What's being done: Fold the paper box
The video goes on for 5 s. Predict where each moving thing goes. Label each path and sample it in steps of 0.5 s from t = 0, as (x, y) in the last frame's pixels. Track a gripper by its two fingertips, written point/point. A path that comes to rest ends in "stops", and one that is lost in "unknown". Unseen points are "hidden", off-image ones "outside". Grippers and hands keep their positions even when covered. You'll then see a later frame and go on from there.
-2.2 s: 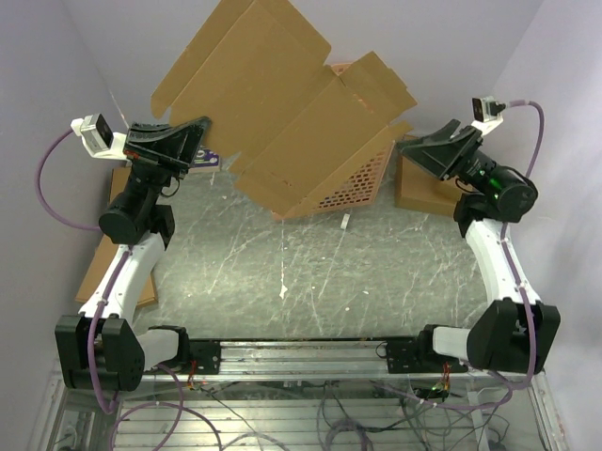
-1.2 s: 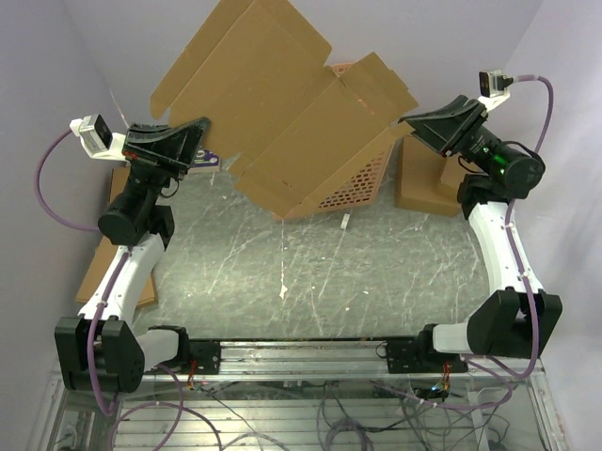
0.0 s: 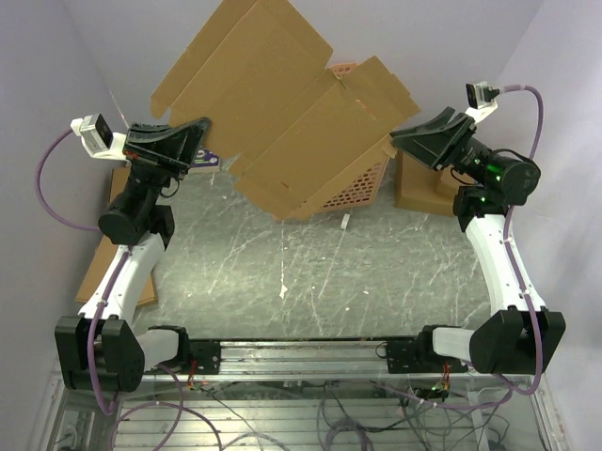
brown cardboard box blank: (281, 108) (280, 108) (281, 107) (282, 107) (286, 116) (306, 154) (320, 185) (326, 186) (336, 180) (349, 169) (358, 166)
robot's left gripper: (206, 117)/(206, 117) (207, 118)/(207, 118) (209, 117)/(209, 117) (210, 118)/(210, 118) (214, 121)/(214, 121) (243, 147)/(243, 147) (266, 166)/(266, 166) (279, 172)/(279, 172) (281, 170)/(281, 170) (239, 155)/(243, 168) (264, 154)/(265, 156)
robot's right gripper: (393, 137)/(389, 133) (389, 137)/(387, 135) (387, 136)/(387, 136) (387, 137)/(386, 136) (406, 147)/(411, 132) (418, 160)/(433, 116) (383, 132)/(392, 97) (356, 156)/(362, 129) (358, 158)/(359, 156) (386, 140)/(386, 139) (403, 137)/(403, 135)

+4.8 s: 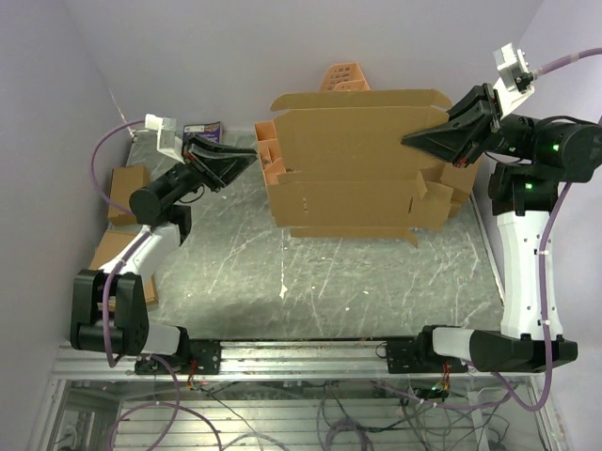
brown cardboard box blank: (358, 165) (358, 167) (357, 167) (357, 168) (357, 168) (357, 169) (361, 160) (378, 129) (386, 110) stops
robot's left gripper: (255, 152)/(256, 156) (274, 161)/(274, 164) (283, 173)/(283, 177) (292, 174)/(292, 188) (302, 173)/(303, 187) (309, 183)/(309, 183) (304, 171)/(304, 185) (239, 186)/(248, 203) (267, 184)/(271, 194) (291, 173)/(293, 184) (298, 169)/(299, 182)
robot's right gripper: (402, 136)/(402, 134) (402, 138)/(401, 136) (401, 138)/(401, 137) (400, 138)/(400, 137) (397, 140)/(397, 138) (396, 140)/(396, 139) (397, 140)/(397, 138) (424, 100)/(424, 98) (441, 87)/(442, 84) (445, 91)/(445, 89) (444, 93)/(444, 91)

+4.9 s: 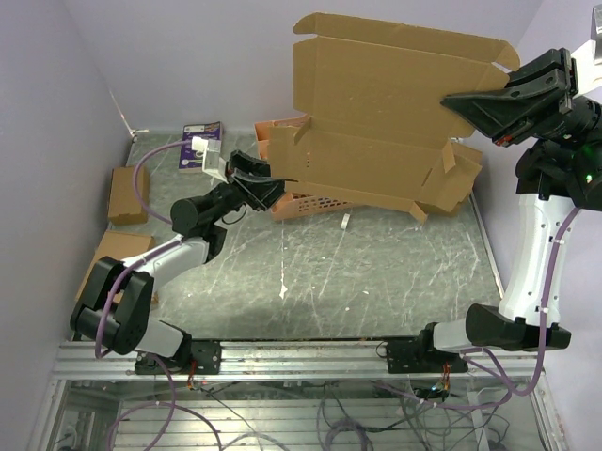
robot's left gripper: (295, 168)/(297, 180) (302, 176)/(302, 190) (300, 176)/(300, 192) (300, 180)/(299, 197) (296, 182)/(295, 199) (297, 184)/(296, 201) (307, 183)/(306, 198) (314, 181)/(313, 192) (318, 183)/(318, 190) stops

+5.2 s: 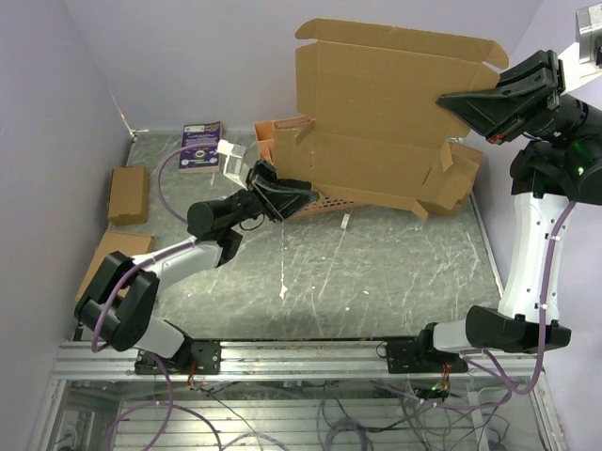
brown cardboard box blank: (384, 115) (382, 126) (370, 157) (357, 180) (352, 184) (350, 186) (338, 188) (314, 187) (312, 189) stops
robot's left gripper: (318, 184)/(318, 193) (242, 172)/(248, 190) (239, 122)/(249, 148) (286, 130)/(291, 155) (304, 143)/(305, 154) (305, 151)/(306, 156) (302, 160)/(302, 160) (263, 172)/(263, 172) (262, 175)/(262, 175) (263, 178)/(263, 178) (265, 180)/(265, 180)
robot's right gripper: (439, 94)/(439, 92) (431, 99)/(431, 97) (405, 132)/(406, 131) (391, 149)/(391, 148) (385, 153)/(385, 152) (382, 156)/(382, 155) (380, 162)/(383, 144) (409, 172)/(426, 153) (394, 210)/(406, 179) (379, 212)/(386, 187) (371, 208)/(376, 187)

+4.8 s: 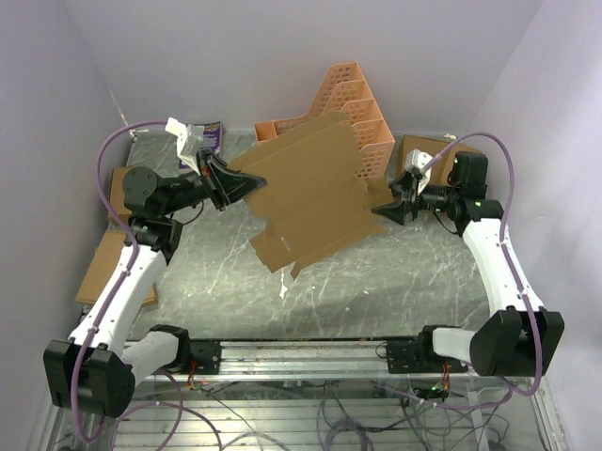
brown cardboard box blank: (311, 193) (307, 188) (305, 168) (304, 148) (302, 128) (311, 116) (325, 112) (337, 112) (323, 113) (300, 133) (298, 187)
robot's left gripper: (263, 179)/(263, 179) (260, 176)/(260, 176) (241, 164)/(241, 164) (231, 150)/(231, 150) (238, 142)/(238, 142) (249, 134)/(249, 134) (275, 133)/(275, 133) (300, 141)/(300, 141) (273, 132)/(273, 132) (247, 141)/(247, 141) (264, 182)/(264, 182)
robot's right gripper: (372, 208)/(375, 193) (380, 197)/(392, 167) (378, 214)/(387, 202) (360, 197)/(360, 188) (359, 162)/(357, 159) (364, 154)/(364, 153) (367, 149)/(366, 149) (369, 147)/(369, 147) (381, 161)/(378, 154) (390, 185)/(400, 159) (389, 219)/(400, 182)

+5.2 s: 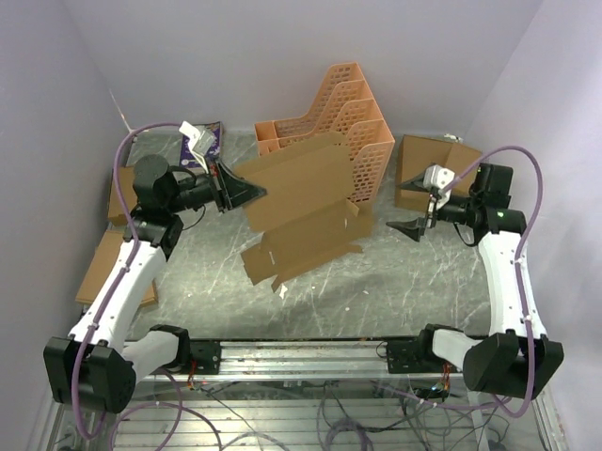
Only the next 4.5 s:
brown cardboard box blank: (301, 210) (300, 221) (298, 226) (296, 225) (295, 223) (294, 221) (294, 223) (294, 228) (293, 239) (294, 246)
robot's left gripper: (264, 190)/(264, 190) (265, 209)/(265, 209) (266, 210)/(266, 210) (266, 213)/(266, 213) (268, 217)/(268, 217) (266, 215)/(266, 215) (266, 217)/(266, 217) (266, 221)/(266, 221) stops
robot's right gripper: (386, 222)/(396, 187) (357, 242)/(365, 211) (343, 241)/(347, 219) (347, 233)/(348, 232) (344, 228)/(345, 227) (342, 225)/(342, 224) (341, 230)/(341, 229) (340, 237)/(341, 234) (350, 240)/(352, 229) (362, 222)/(363, 222)

